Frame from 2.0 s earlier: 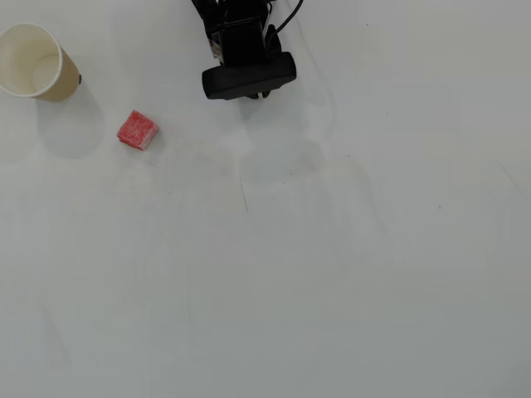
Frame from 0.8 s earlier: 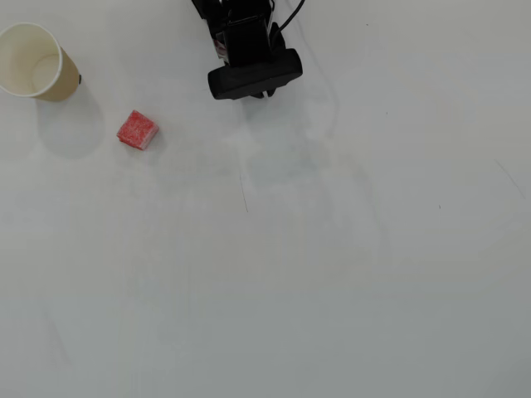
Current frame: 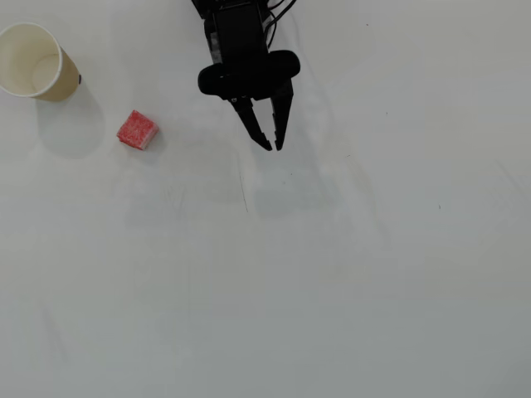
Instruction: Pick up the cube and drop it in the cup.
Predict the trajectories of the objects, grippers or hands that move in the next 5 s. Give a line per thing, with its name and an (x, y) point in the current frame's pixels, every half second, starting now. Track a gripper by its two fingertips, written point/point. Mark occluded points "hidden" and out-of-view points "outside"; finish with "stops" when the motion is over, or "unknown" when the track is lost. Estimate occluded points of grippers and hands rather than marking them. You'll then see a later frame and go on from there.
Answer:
gripper: (276, 152)/(276, 153) (215, 164)/(215, 164) (156, 150)/(156, 150) (119, 130)/(119, 130) (121, 113)/(121, 113) (127, 112)/(127, 112) (150, 113)/(150, 113) (156, 113)/(156, 113) (155, 117)/(128, 102) (158, 115)/(103, 88) (169, 116)/(113, 92)

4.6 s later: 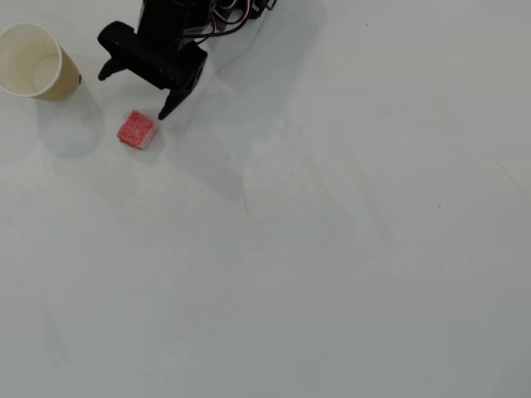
gripper: (159, 116)/(104, 88) (173, 113)/(118, 90) (179, 116)/(123, 97) (174, 138)/(115, 121) (168, 145)/(110, 128) (160, 155)/(102, 136) (157, 155)/(100, 135) (146, 159)/(90, 136) (143, 152)/(89, 128) (150, 142)/(97, 119) (155, 143)/(108, 123)

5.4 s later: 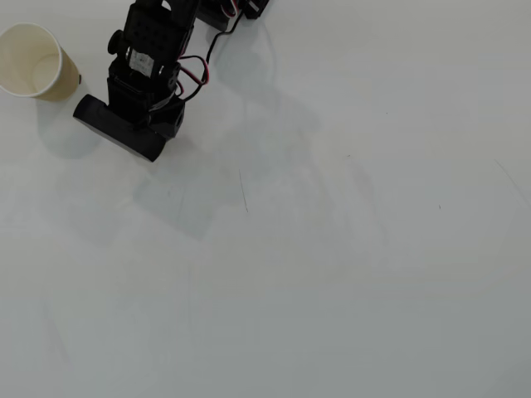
red cube: hidden (140, 138) (119, 151) (81, 135) (36, 89) (25, 63) (15, 37) (18, 37) (22, 43) (23, 46) (28, 48)
gripper: (152, 150)/(135, 143) (151, 152)/(134, 146) (135, 173)/(117, 166) (86, 160)/(68, 150) (29, 111)/(13, 96) outside outside (3, 58)/outside (17, 63)/(6, 46) (14, 64)/(2, 47) (27, 69)/(15, 53)

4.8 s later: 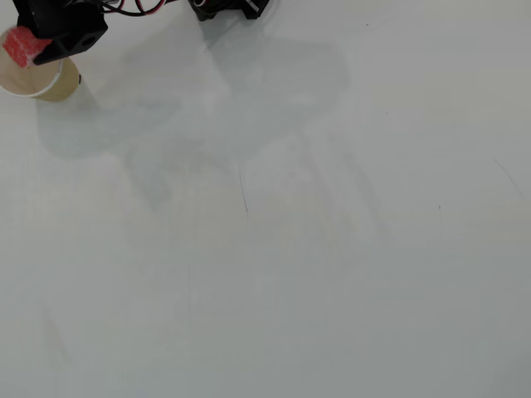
red cube: (27, 46) (29, 51) (37, 65) (41, 69) stops
gripper: (24, 64)/(13, 47) (27, 69)/(15, 52) (27, 69)/outside (27, 69)/outside (20, 76)/(12, 65) (54, 135)/(54, 135) (183, 167)/(183, 167) (236, 140)/(236, 140) (245, 100)/(245, 100) (250, 101)/(250, 101) (241, 104)/(241, 104)

